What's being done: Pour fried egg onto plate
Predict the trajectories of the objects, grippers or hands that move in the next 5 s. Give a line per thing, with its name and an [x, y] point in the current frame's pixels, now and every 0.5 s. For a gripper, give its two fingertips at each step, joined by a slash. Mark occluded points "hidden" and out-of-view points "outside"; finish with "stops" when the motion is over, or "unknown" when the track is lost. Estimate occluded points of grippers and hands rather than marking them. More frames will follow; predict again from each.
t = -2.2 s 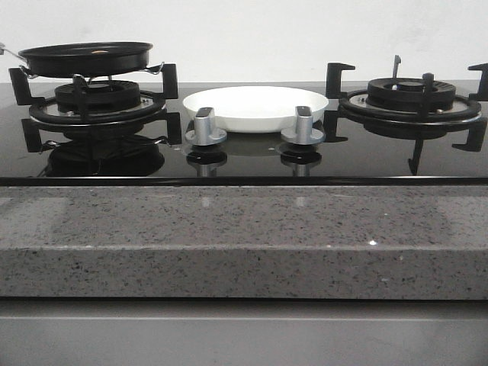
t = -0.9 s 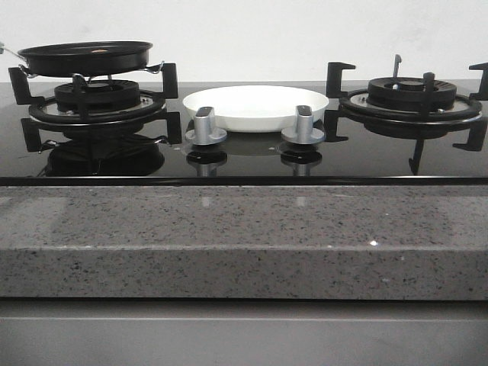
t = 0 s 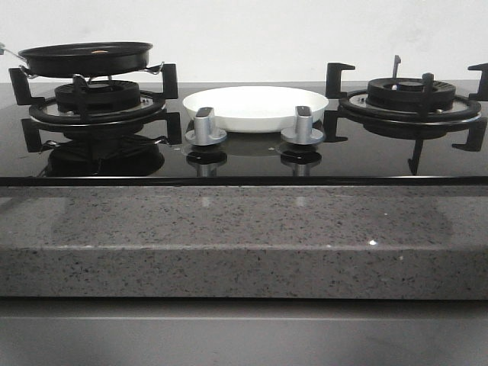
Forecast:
white plate: [255, 108] [255, 108] [255, 108] [255, 108] [255, 108] [255, 108] [255, 108] [255, 108] [255, 102] [252, 67] [249, 32]
robot's right gripper: outside outside outside outside outside [364, 4]/[411, 16] [331, 57]/[363, 63] [315, 84]/[345, 90] [311, 95]/[334, 101] [317, 101]/[326, 103] [316, 46]/[318, 46]

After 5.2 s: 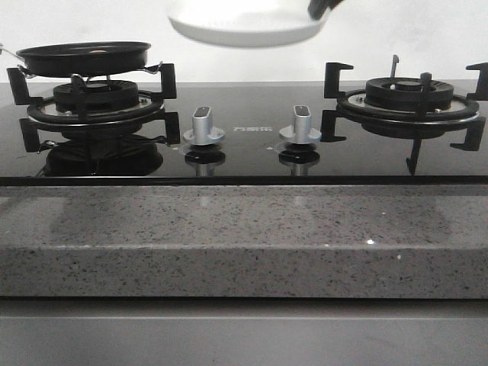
white plate: [248, 18] [241, 62] [236, 101] [236, 114] stops
robot's right gripper: [323, 8]/[325, 9] outside [331, 79]/[333, 79] [328, 86]/[330, 86] stops

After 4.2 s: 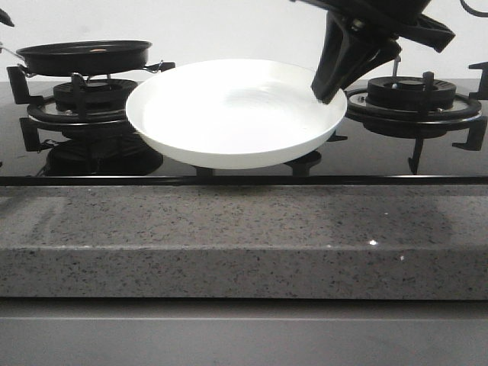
black frying pan: [85, 59] [85, 59] [85, 59] [84, 58] [81, 40] hidden hidden [176, 2] [182, 2] [169, 4] [98, 10]
fried egg: [93, 55] [93, 55] [93, 55] [92, 54] [88, 39] hidden hidden [185, 27] [222, 93] [245, 129] [249, 133]

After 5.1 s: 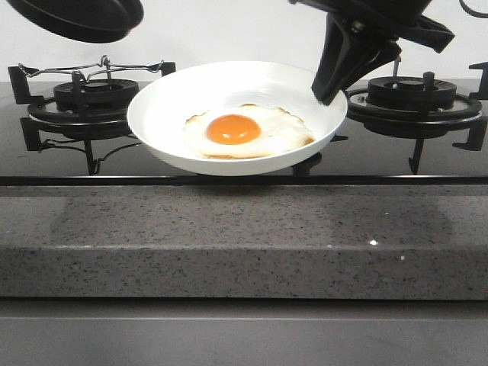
white plate: [237, 118] [237, 118] [237, 118] [237, 118] [237, 118] [237, 118] [237, 118] [237, 118] [237, 118] [257, 36] [246, 87]
black frying pan: [76, 12] [81, 37] [82, 44] [84, 51] [85, 59] stops
fried egg: [249, 133] [249, 133] [249, 133] [249, 133] [249, 133] [249, 133] [249, 133] [249, 133] [249, 133] [258, 43] [245, 90]
robot's right gripper: [328, 86]/[330, 87] [328, 86]/[330, 87] [328, 86]/[330, 87] [328, 86]/[330, 87] [328, 86]/[330, 87] [328, 86]/[330, 87] [328, 86]/[330, 87] [328, 86]/[330, 87] [328, 87]/[331, 87] [342, 21]/[344, 21] [322, 82]/[324, 83]

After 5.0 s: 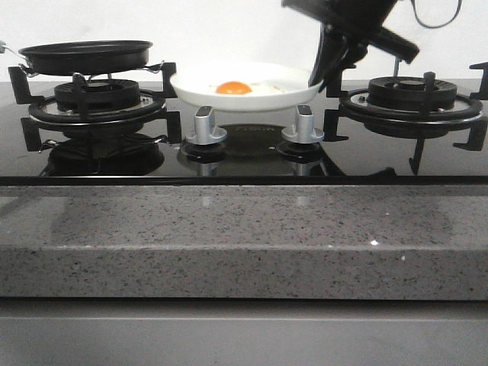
white plate: [246, 87] [247, 111] stops
fried egg: [245, 91] [247, 114] stops
robot's right gripper: [322, 82]/[324, 83] [311, 70]/[331, 79] outside/[364, 4] outside outside outside stops

